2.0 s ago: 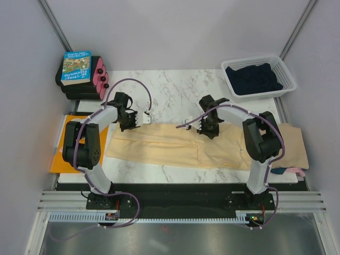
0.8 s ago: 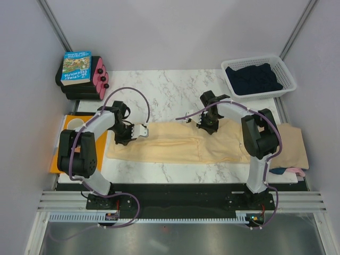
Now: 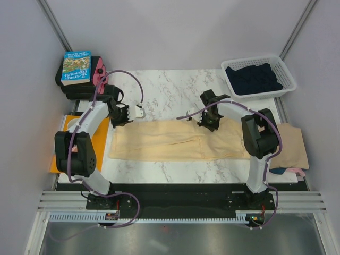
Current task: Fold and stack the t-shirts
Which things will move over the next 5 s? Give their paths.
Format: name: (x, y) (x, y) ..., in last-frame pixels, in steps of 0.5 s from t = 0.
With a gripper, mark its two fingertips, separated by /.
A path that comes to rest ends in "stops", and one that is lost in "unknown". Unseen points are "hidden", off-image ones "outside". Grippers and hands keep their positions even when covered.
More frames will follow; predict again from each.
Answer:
pale yellow t-shirt: (183, 140) (178, 127) (172, 119) (169, 115) (169, 115) (169, 115) (169, 115) (177, 120) (185, 134) (186, 137) (186, 137)
robot's left gripper: (124, 125)/(124, 125) (124, 122)/(124, 122) (124, 119)/(124, 119) (124, 118)/(124, 118) (117, 107)/(117, 107) (83, 105)/(83, 105) (82, 111)/(82, 111) (85, 103)/(85, 103) (98, 94)/(98, 94) (135, 100)/(135, 100) (170, 101)/(170, 101)
robot's right gripper: (211, 131)/(211, 131) (206, 108)/(206, 108) (192, 98)/(192, 98) (186, 87)/(186, 87) (182, 72)/(182, 72) (157, 128)/(157, 128) (139, 142)/(139, 142) (159, 155)/(159, 155) (185, 177)/(185, 177) (178, 126)/(178, 126) (209, 94)/(209, 94)

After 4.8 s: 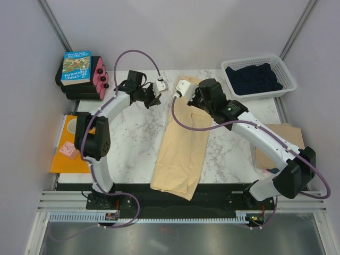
pale yellow t-shirt: (186, 137) (186, 137) (185, 135) (179, 128) (172, 124) (170, 123) stops
robot's left gripper: (161, 103)/(161, 103) (185, 102)/(185, 102) (184, 102)/(184, 102) (170, 94)/(170, 94) (157, 91)/(162, 96) (135, 68)/(143, 74) (116, 75)/(124, 81) (113, 78)/(122, 84) stops
robot's right gripper: (199, 95)/(199, 95) (216, 91)/(216, 91) (215, 87)/(215, 87) (211, 87)/(211, 87) (204, 98)/(209, 87) (188, 144)/(186, 133) (181, 175)/(178, 165) (174, 176)/(171, 165) (167, 179)/(164, 167) (168, 182)/(165, 170) (163, 174)/(163, 174)

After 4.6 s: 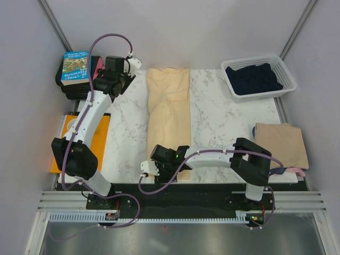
pale yellow t-shirt: (169, 123) (169, 121) (169, 119) (169, 116) (169, 110) (169, 106) stops
robot's left gripper: (114, 80)/(121, 86) (114, 80)/(121, 86) (114, 80)/(121, 85) (113, 80)/(119, 85) (112, 87)/(119, 92) (112, 87)/(118, 93) (111, 87)/(118, 93) (112, 88)/(119, 94) (120, 97)/(125, 103) (121, 98)/(126, 103) (122, 99)/(126, 103)
robot's right gripper: (167, 182)/(165, 170) (162, 174)/(162, 174) (171, 175)/(171, 175) (167, 149)/(167, 149) (170, 124)/(170, 124) (165, 113)/(165, 113) (166, 112)/(164, 106) (166, 101)/(165, 85) (186, 125)/(186, 125) (176, 127)/(176, 127) (175, 124)/(175, 124)

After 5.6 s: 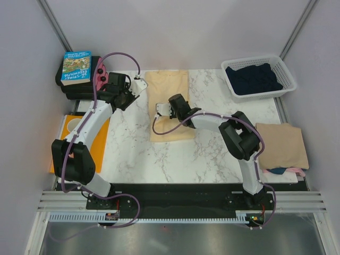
pale yellow t-shirt: (169, 106) (169, 106) (169, 106) (169, 106) (169, 106) (169, 106) (169, 106) (169, 106) (169, 106) (170, 108) (171, 117)
robot's left gripper: (124, 100)/(127, 104) (129, 102)/(129, 102) (157, 118)/(157, 118) (170, 121)/(170, 121) (162, 116)/(162, 116) (156, 104)/(156, 104) (126, 82)/(135, 90) (103, 88)/(118, 98) (100, 87)/(117, 97) (100, 83)/(117, 92) (100, 76)/(117, 86)
robot's right gripper: (183, 105)/(183, 105) (196, 95)/(196, 95) (223, 84)/(223, 84) (224, 89)/(224, 89) (223, 89)/(223, 89) (220, 89)/(220, 89) (199, 118)/(204, 102) (176, 150)/(173, 134) (173, 143)/(169, 128) (170, 135)/(170, 134) (173, 143)/(173, 143)

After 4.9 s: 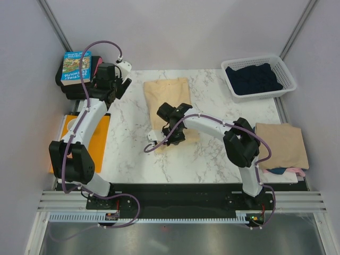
pale yellow t-shirt: (171, 114) (172, 126) (173, 130) (172, 129) (172, 127) (171, 126) (171, 125) stops
robot's left gripper: (101, 79)/(117, 89) (100, 73)/(117, 83) (98, 71)/(116, 81) (99, 71)/(116, 82) (102, 73)/(118, 83) (103, 72)/(119, 82) (109, 73)/(124, 84) (129, 99)/(139, 111) (135, 111)/(142, 122) (136, 108)/(143, 119) (138, 107)/(145, 117)
robot's right gripper: (175, 144)/(175, 144) (174, 139)/(174, 139) (176, 137)/(176, 137) (168, 124)/(168, 124) (164, 111)/(164, 111) (169, 111)/(163, 96) (173, 101)/(174, 84) (181, 100)/(186, 87) (173, 107)/(176, 97) (175, 106)/(175, 104) (177, 102)/(177, 102)

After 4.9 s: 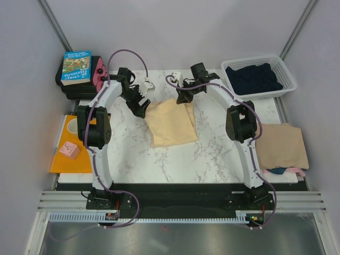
robot's left gripper: (138, 107)/(145, 117) (139, 106)/(145, 117) (140, 106)/(146, 116) (147, 100)/(153, 110) (151, 101)/(154, 106) (155, 106)/(155, 106) (156, 101)/(156, 101) (153, 96)/(157, 102) (141, 88)/(150, 99) (123, 76)/(136, 86) (100, 74)/(116, 83)
robot's right gripper: (177, 102)/(177, 102) (181, 99)/(181, 99) (187, 104)/(187, 104) (186, 103)/(186, 103) (186, 102)/(186, 102) (186, 102)/(186, 102) (187, 104)/(187, 104) (188, 108)/(189, 103) (189, 108)/(192, 96) (190, 93)/(190, 92) (172, 105)/(172, 105)

